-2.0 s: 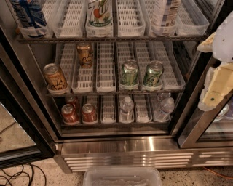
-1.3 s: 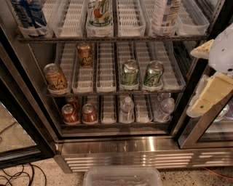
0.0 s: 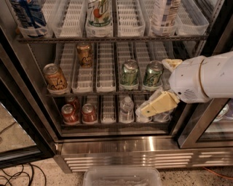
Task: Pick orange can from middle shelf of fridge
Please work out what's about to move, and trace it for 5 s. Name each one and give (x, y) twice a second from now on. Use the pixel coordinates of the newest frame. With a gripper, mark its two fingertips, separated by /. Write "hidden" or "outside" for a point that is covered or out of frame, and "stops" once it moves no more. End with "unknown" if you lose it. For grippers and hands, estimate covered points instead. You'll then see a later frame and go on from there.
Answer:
robot gripper: (138, 114)/(163, 62) (130, 109)/(159, 58) (126, 112)/(157, 60) (107, 129)/(141, 75) (86, 142)/(122, 88) (91, 131)/(135, 88) (99, 125)/(147, 90) (69, 135)/(117, 89) (45, 145)/(92, 89) (40, 139)/(88, 87) (35, 134)/(84, 85)

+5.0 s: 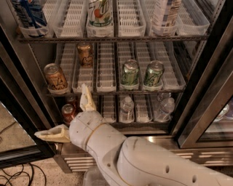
robot gripper: (35, 134)/(84, 85) (35, 132)/(83, 89) (34, 126)/(85, 91) (35, 117)/(88, 89) (41, 107)/(95, 85) (46, 100)/(101, 83) (47, 98)/(102, 82) (50, 91)/(102, 77) (56, 84)/(104, 74) (61, 78)/(105, 71) (62, 74)/(106, 67)

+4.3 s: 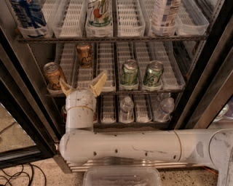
orange LaCroix can: (85, 55) (85, 55) (85, 55) (85, 55) (85, 55) (85, 55) (85, 55) (85, 55) (85, 55) (84, 54) (80, 52)
robot gripper: (61, 79)/(105, 72) (62, 76)/(106, 68) (63, 72)/(107, 65) (61, 68)/(104, 60) (61, 65)/(103, 56) (60, 63)/(101, 53) (59, 60)/(97, 50) (60, 58)/(96, 50) (61, 56)/(96, 49) (64, 53)/(94, 46) (69, 48)/(90, 44)

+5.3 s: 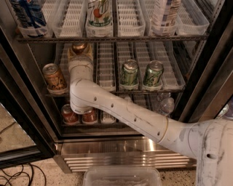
orange LaCroix can: (80, 52) (83, 55) (83, 57) (81, 59) (81, 64) (81, 76) (84, 88) (93, 97) (102, 106) (101, 105) (101, 103)
robot gripper: (70, 48)/(90, 44) (71, 50)/(92, 46) (71, 52)/(94, 49) (68, 53)/(92, 50) (67, 58)/(92, 56) (66, 70)/(94, 66) (68, 81)/(97, 76) (77, 90)/(106, 85) (86, 99)/(115, 94) (85, 98)/(114, 91) (83, 98)/(114, 88)

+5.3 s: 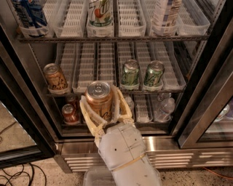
orange LaCroix can: (100, 102) (111, 93) (122, 84) (132, 77) (139, 73) (141, 73) (130, 77) (127, 80) (128, 80) (136, 82) (132, 101)
robot gripper: (82, 97)/(113, 86) (94, 88)/(124, 78) (107, 80)/(134, 69) (119, 71)/(144, 61) (128, 67)/(151, 57) (129, 67)/(151, 54) (120, 76)/(139, 56) (117, 81)/(135, 58) (119, 81)/(135, 57) (129, 84)/(141, 58) (128, 107)/(131, 73)

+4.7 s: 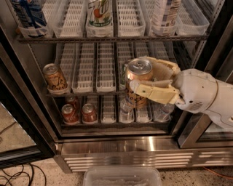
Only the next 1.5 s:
orange LaCroix can: (138, 83) (127, 109) (106, 128) (91, 139)
robot gripper: (132, 85)/(143, 58) (123, 118)/(124, 80) (103, 147)/(100, 99) (87, 167)/(83, 111)

